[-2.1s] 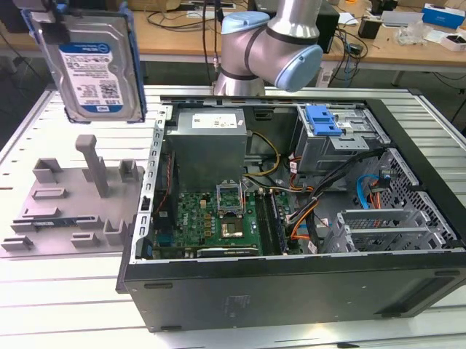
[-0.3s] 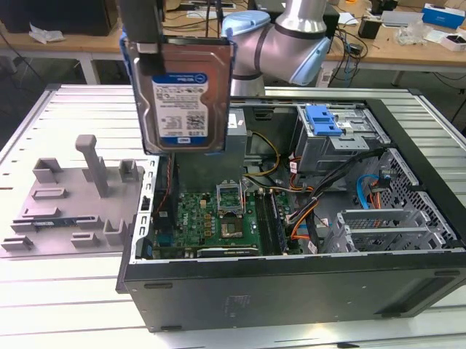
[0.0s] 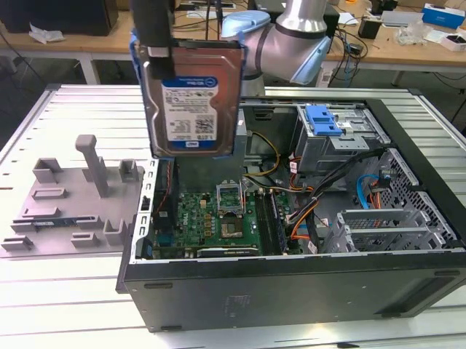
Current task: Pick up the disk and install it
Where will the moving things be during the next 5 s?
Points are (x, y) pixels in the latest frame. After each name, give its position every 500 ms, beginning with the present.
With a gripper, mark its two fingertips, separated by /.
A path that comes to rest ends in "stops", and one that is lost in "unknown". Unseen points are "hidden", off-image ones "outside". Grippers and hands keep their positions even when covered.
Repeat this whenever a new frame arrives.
hard disk in blue caddy: (190, 100) (218, 109) (241, 116) (263, 122) (292, 130) (298, 132) (299, 132) (299, 132) (316, 134) (337, 136) (358, 138)
gripper: (164, 64)/(162, 77) (189, 73)/(189, 87) (215, 80)/(217, 95) (241, 86)/(244, 102) (267, 93)/(273, 109) (271, 95)/(277, 112) (271, 95)/(277, 112) (271, 95)/(277, 112) (280, 98)/(286, 115) (311, 101)/(320, 118) (334, 102)/(344, 119)

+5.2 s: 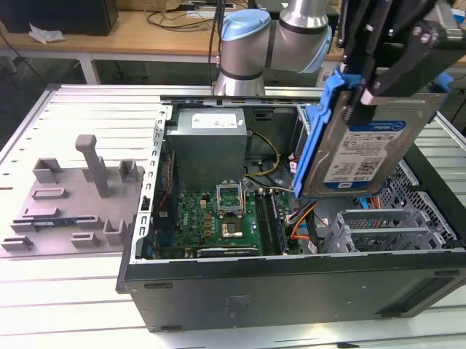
hard disk in blue caddy: (367, 139) (382, 141) (398, 143) (413, 145) (418, 146) (420, 148) (420, 151) (420, 155) (418, 158) (416, 160) (415, 162)
gripper: (344, 103)/(355, 120) (366, 106)/(379, 123) (387, 108)/(400, 125) (404, 111)/(418, 128) (411, 114)/(426, 131) (412, 114)/(427, 132) (413, 117)/(428, 135) (413, 122)/(427, 140) (412, 126)/(427, 144) (409, 129)/(423, 147) (407, 132)/(421, 150)

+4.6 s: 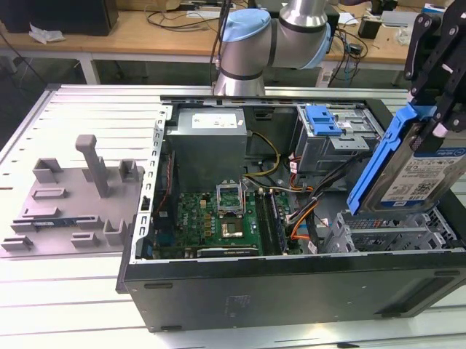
hard disk in blue caddy: (416, 161) (414, 163) (412, 166) (411, 169) (409, 172) (407, 176) (405, 179) (403, 182) (405, 178) (407, 173) (409, 168)
gripper: (409, 130)/(423, 147) (407, 132)/(421, 150) (405, 136)/(418, 154) (403, 139)/(416, 157) (402, 143)/(414, 161) (400, 148)/(411, 166) (397, 153)/(408, 171) (394, 158)/(405, 176) (393, 159)/(404, 177) (405, 141)/(417, 159) (407, 137)/(420, 155)

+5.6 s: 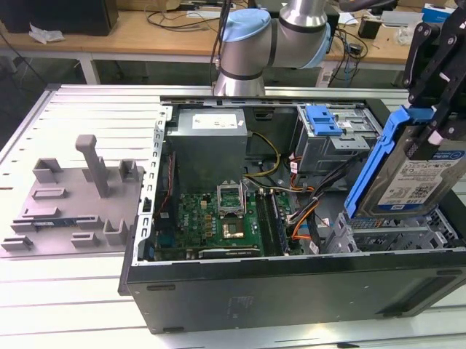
hard disk in blue caddy: (412, 163) (413, 163) (414, 163) (417, 163) (418, 164) (417, 164) (417, 166) (415, 168) (414, 170) (412, 173) (409, 179)
gripper: (405, 137)/(418, 155) (405, 137)/(419, 155) (405, 137)/(420, 155) (410, 137)/(425, 155) (410, 137)/(424, 155) (410, 138)/(424, 155) (409, 139)/(423, 157) (408, 142)/(421, 159) (407, 144)/(420, 162) (406, 146)/(419, 164) (404, 150)/(417, 167)

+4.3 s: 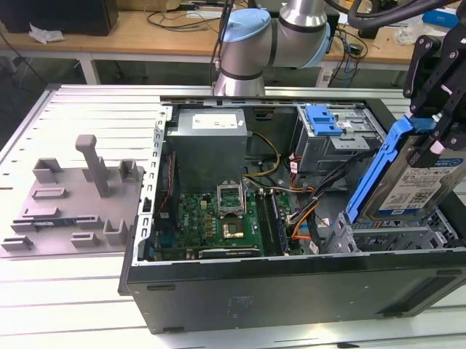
hard disk in blue caddy: (413, 171) (410, 177) (407, 182) (405, 188) (401, 194) (395, 203) (382, 222) (369, 240) stops
gripper: (406, 145)/(419, 163) (405, 147)/(418, 165) (402, 153)/(414, 171) (399, 160)/(411, 178) (392, 172)/(403, 190) (388, 180)/(399, 198) (384, 181)/(399, 207) stops

